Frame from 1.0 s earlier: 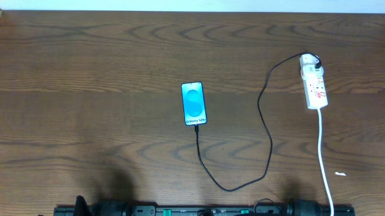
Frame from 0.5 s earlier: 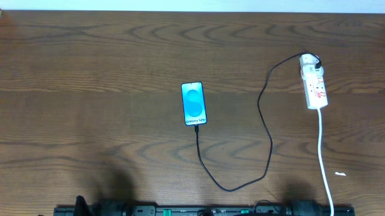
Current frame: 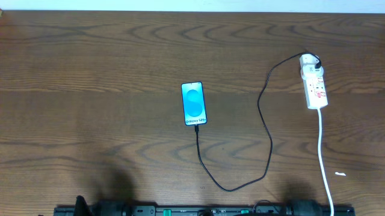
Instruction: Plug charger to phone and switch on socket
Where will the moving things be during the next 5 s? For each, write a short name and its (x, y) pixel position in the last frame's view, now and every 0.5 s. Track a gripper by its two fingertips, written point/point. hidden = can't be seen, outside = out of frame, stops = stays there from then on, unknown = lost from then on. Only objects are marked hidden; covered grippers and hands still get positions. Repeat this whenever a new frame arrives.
robot's right gripper: outside outside (346, 129)/(340, 148) (325, 127)/(322, 147) (328, 128)/(325, 149) (334, 123)/(337, 143) (327, 117)/(339, 134) (312, 114)/(341, 126) (310, 120)/(342, 132) (303, 121)/(337, 129) (303, 121)/(337, 129)

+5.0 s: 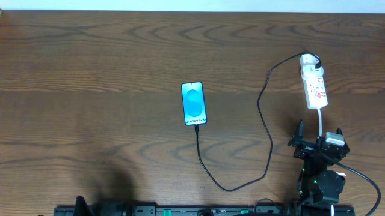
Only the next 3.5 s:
robot's left gripper: (42, 214)/(80, 196) (41, 209)/(78, 192) (72, 147)/(105, 136) (90, 132)/(121, 125) (88, 125)/(121, 121) stops

